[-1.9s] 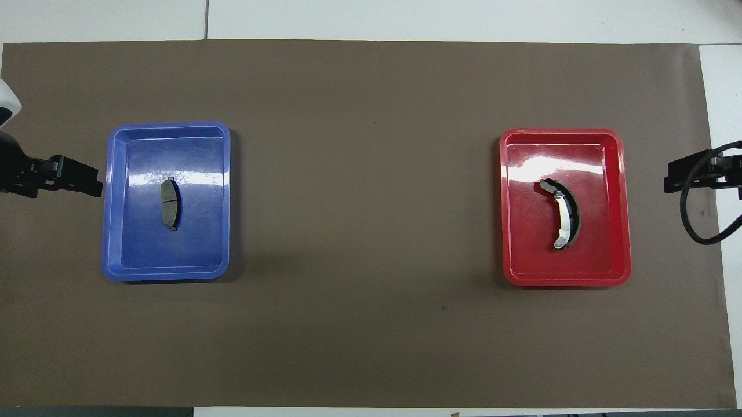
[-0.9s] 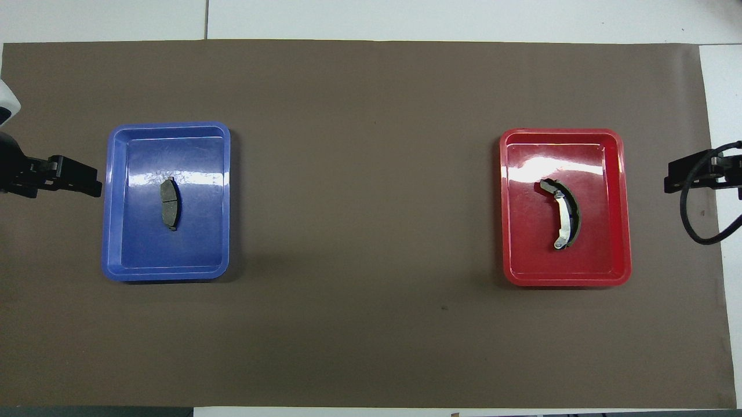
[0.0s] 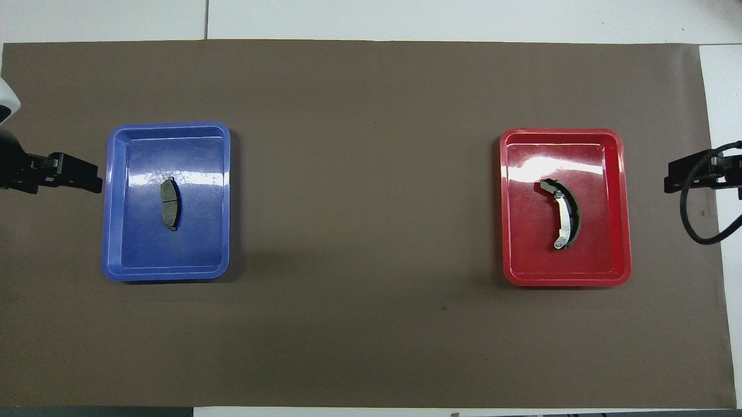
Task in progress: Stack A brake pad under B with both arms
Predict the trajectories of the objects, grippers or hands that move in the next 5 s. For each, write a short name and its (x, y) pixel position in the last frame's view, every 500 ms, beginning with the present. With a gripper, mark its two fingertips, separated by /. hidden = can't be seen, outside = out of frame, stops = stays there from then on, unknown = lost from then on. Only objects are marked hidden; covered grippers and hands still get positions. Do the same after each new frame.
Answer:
small dark brake pad: (170, 204) (170, 204) (170, 204) (170, 204) (170, 204) (168, 187) (264, 191) hidden (341, 212) stops
robot's left gripper: (94, 183)/(34, 185) (135, 176)/(84, 178) (178, 192)/(136, 194) (187, 206)/(148, 210) (186, 210)/(157, 213) (176, 195)/(159, 196) (271, 192)/(253, 190) (339, 217)/(323, 215) (351, 218)/(319, 215) (248, 185)/(201, 183) (132, 190)/(81, 187)
robot's right gripper: (741, 191)/(671, 185) (741, 191)/(671, 185) (741, 191)/(671, 185) (741, 191)/(671, 185) (741, 191)/(671, 185) (741, 191)/(671, 185) (741, 192)/(672, 185) (740, 186)/(671, 179) (648, 185)/(596, 180) (585, 190)/(541, 188) (590, 201)/(549, 203)

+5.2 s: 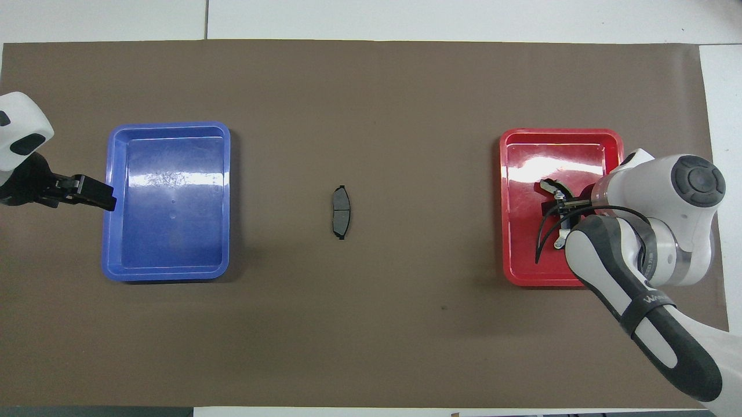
curved brake shoe: (562, 213) (562, 213) (562, 215) (524, 190) (440, 199) hidden hidden hidden hidden hidden (345, 217)
robot's left gripper: (109, 202)/(55, 200) (90, 204)/(32, 200) (88, 194)/(29, 191) stops
robot's right gripper: (587, 207)/(547, 210) (578, 211)/(553, 214) (575, 214)/(557, 216) (556, 185)/(536, 187) (455, 203)/(434, 203) (386, 211)/(367, 211) (367, 214)/(348, 214) (364, 215)/(346, 215) (363, 218)/(344, 218) (362, 217)/(344, 217) (373, 217)/(334, 217)

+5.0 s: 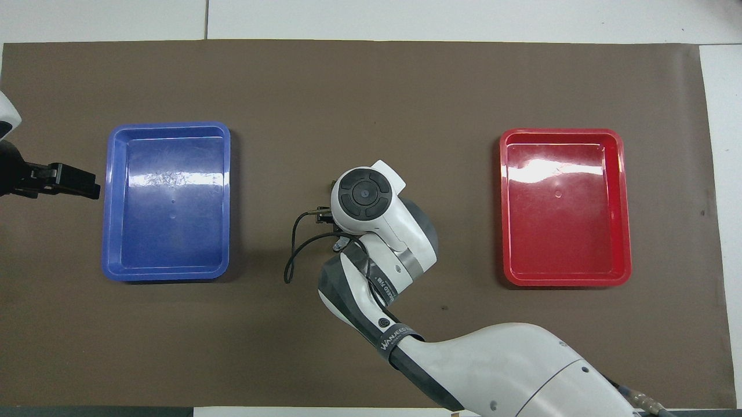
robot's right gripper: (372, 217)/(334, 218) (434, 178)/(388, 173) (595, 138)/(538, 132) (701, 178)/(633, 173) (730, 193)/(661, 187) (725, 193)/(657, 186) (736, 192)/(667, 190) stops

